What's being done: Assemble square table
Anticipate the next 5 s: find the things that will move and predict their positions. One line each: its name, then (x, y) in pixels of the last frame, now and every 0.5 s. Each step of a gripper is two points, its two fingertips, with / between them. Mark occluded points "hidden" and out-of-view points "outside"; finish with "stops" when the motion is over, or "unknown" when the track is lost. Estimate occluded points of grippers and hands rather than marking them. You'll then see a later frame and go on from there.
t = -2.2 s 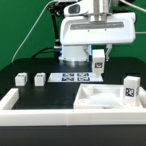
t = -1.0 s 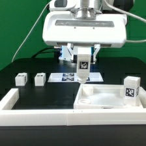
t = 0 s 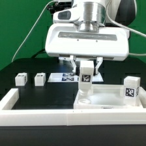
white table leg: (86, 77) (77, 75) (79, 75) (82, 77) (85, 81) (86, 85) (85, 86) (82, 86) (80, 86) stops
white square tabletop: (108, 99) (108, 99) (108, 99) (108, 99) (107, 98) (107, 98) (107, 98) (104, 97) (102, 97) stops
white table leg: (131, 91) (131, 91) (131, 91) (131, 91) (131, 91) (130, 91) (130, 91) (127, 91) (124, 91) stops
gripper: (79, 74)/(91, 75) (71, 73)/(83, 74) (73, 74)/(85, 74) (73, 74)/(86, 75) (78, 78)/(90, 78) (79, 84)/(90, 85) (78, 85)/(90, 85) (76, 85)/(88, 85) (73, 85)/(84, 86) (68, 86)/(89, 87) (66, 86)/(91, 86)

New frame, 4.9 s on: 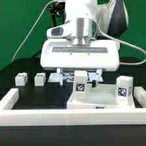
white table leg: (80, 86) (80, 86) (80, 86) (80, 86) (79, 86) (79, 86) (83, 87) (88, 87) (93, 87) stops
white square tabletop: (102, 97) (102, 97) (102, 97) (102, 97) (102, 97) (102, 97) (106, 98) (109, 98) (108, 97) stops
white table leg: (124, 91) (124, 91) (124, 91) (124, 91) (125, 91) (125, 91) (130, 91) (135, 89) (133, 87) stops
gripper: (66, 86)/(91, 87) (64, 76)/(90, 76) (66, 82)/(92, 81) (66, 84)/(92, 81) (73, 84)/(85, 83) (73, 84)/(85, 83) (75, 84)/(86, 84) (85, 84)/(92, 85) (94, 84)/(98, 87) (86, 84)/(102, 86) (82, 84)/(106, 85)

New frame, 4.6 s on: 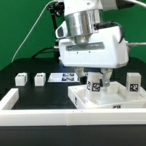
white table leg: (94, 87) (95, 87) (95, 87) (95, 87) (94, 87) (93, 87) (92, 88) (92, 88) (93, 88) (92, 88) (91, 88)
gripper: (85, 84)/(103, 86) (81, 85)/(106, 84) (82, 86)/(109, 84) (84, 86)/(105, 84) (88, 85)/(100, 84) (87, 85)/(99, 85) (87, 85)/(98, 85) (88, 85)/(97, 86) (90, 85)/(96, 87) (89, 84)/(103, 87) (81, 86)/(107, 85)

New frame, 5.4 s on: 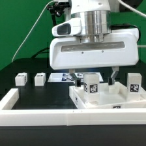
gripper: (81, 86)/(108, 85) (79, 87)/(105, 84) (86, 86)/(98, 85) (85, 86)/(96, 86) (88, 85)/(96, 87) (90, 85)/(96, 87) (84, 84)/(107, 86) (81, 85)/(108, 84) (79, 85)/(104, 82) (86, 84)/(97, 83) (85, 84)/(98, 84)

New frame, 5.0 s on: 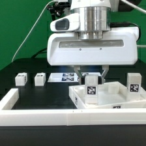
gripper: (85, 84)/(98, 84) (85, 84)/(95, 85) (87, 83)/(93, 85) (85, 82)/(96, 86) (78, 83)/(104, 85) (78, 84)/(105, 84) (83, 84)/(99, 84) (85, 84)/(98, 84) (86, 84)/(97, 85) (89, 83)/(96, 85) (90, 83)/(95, 86)

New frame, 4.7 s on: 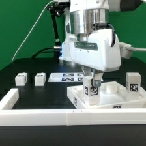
gripper: (90, 83)/(95, 86) (87, 82)/(99, 87) (80, 83)/(104, 86) (78, 86)/(105, 85) (83, 86)/(101, 85) (86, 86)/(98, 85) (87, 85)/(99, 86) (90, 85)/(98, 87) (90, 84)/(96, 87) (86, 84)/(102, 88) (80, 85)/(106, 86)

